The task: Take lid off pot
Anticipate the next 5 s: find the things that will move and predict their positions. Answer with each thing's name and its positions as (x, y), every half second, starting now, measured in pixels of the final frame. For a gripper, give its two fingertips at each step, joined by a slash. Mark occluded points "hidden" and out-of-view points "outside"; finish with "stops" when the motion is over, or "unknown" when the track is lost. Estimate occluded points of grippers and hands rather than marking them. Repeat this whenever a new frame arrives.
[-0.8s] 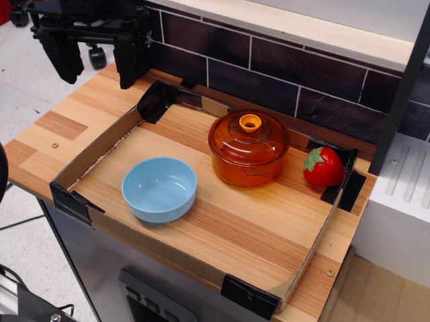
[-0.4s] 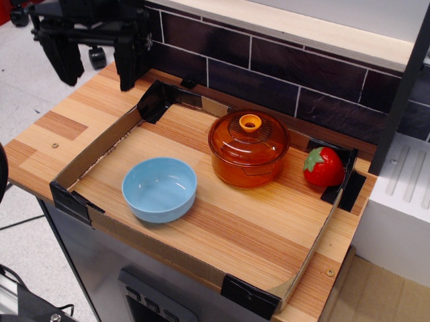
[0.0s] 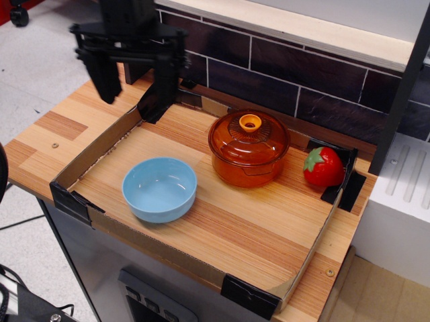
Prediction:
orange transparent pot lid: (249, 137) (249, 137) (249, 137) (249, 137) (249, 137) (249, 138) (235, 117) (204, 104) (173, 118) (160, 123) (163, 129)
black robot gripper: (110, 103)/(165, 109) (174, 122)/(228, 128) (211, 135)/(264, 142) (227, 135)/(279, 142) (233, 133)/(269, 138) (235, 132)/(263, 136) (220, 110)/(248, 114) (187, 99)/(214, 101) (157, 113)/(182, 116) (144, 119)/(168, 122) (142, 120)/(173, 125)

